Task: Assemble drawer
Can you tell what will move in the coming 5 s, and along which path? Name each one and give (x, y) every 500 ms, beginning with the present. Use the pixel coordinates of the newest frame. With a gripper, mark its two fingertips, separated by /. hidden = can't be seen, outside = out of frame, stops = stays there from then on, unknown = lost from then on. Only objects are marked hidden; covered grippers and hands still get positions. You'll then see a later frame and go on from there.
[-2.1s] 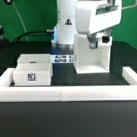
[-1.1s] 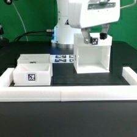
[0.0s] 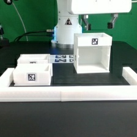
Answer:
white drawer housing: (93, 53) (93, 53) (93, 53) (93, 53) (93, 53) (93, 56) (95, 61) (96, 62) (99, 64) (104, 67) (105, 67)
gripper: (90, 30)/(108, 29) (95, 33)/(114, 32) (99, 38)/(117, 37) (104, 38)/(110, 38) (107, 38)/(108, 38) (106, 39)/(108, 39) (111, 44)/(112, 44) (111, 44)/(112, 44) (115, 46)/(116, 46) (122, 50)/(124, 50) (124, 49)/(125, 49)

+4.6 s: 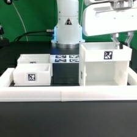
white drawer housing: (105, 68) (105, 67) (104, 66) (105, 65) (109, 64) (114, 64) (116, 64) (118, 65) (118, 66) (117, 67) (117, 67)
gripper: (122, 50)/(124, 49) (124, 49)/(126, 48) (126, 48)/(127, 48) (122, 49)/(124, 49) (122, 47)/(123, 47) (121, 48)/(121, 48) (125, 49)/(126, 49) (129, 51)/(130, 51) (133, 52)/(134, 51) (130, 52)/(136, 51) (128, 52)/outside

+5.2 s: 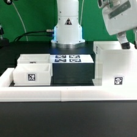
gripper: (127, 47)/outside (112, 32)/(129, 26) (109, 32)/(128, 25) (98, 38)/(124, 34) (94, 39)/(119, 35) (60, 40)/(84, 38) (51, 42)/(75, 40) (46, 47)/(69, 46) (35, 62)/(57, 61) (38, 71)/(60, 71) (38, 76)/(59, 75)

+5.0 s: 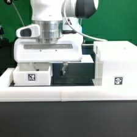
white drawer with knob: (33, 74) (33, 74) (32, 74) (33, 73) (38, 67) (48, 68) (56, 69) (62, 71) (66, 73) (71, 75) (75, 76)
gripper: (38, 76)/(59, 75) (42, 76)/(56, 75) (48, 76)/(50, 76) (48, 76)/(50, 76) (55, 67)/(56, 67) (69, 69)/(71, 68) (69, 69)/(70, 69) (68, 70)/(69, 70) (70, 71)/(70, 71) (68, 71)/(68, 71) (71, 73)/(71, 72)

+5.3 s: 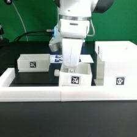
white drawer with knob: (75, 77) (76, 78) (77, 78) (78, 78) (80, 78) (84, 78) (85, 79) (86, 79) (87, 79) (88, 79) (88, 79)
gripper: (71, 73)/(71, 72) (73, 73)/(73, 72) (73, 73)/(73, 73) (74, 74)/(74, 74) (74, 75)/(74, 74) (79, 74)/(79, 74) (80, 74)/(80, 74) (79, 75)/(79, 74) (79, 75)/(79, 75) (82, 75)/(82, 75) (81, 76)/(81, 75)

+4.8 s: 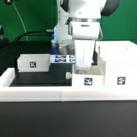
gripper: (81, 75)/(81, 75) (82, 76)/(82, 75) (80, 76)/(80, 76) (79, 76)/(79, 76) (82, 76)/(82, 76) (81, 76)/(81, 76) (80, 76)/(80, 76) (80, 76)/(80, 76) (79, 76)/(78, 76) (81, 76)/(81, 76) (81, 76)/(81, 76)

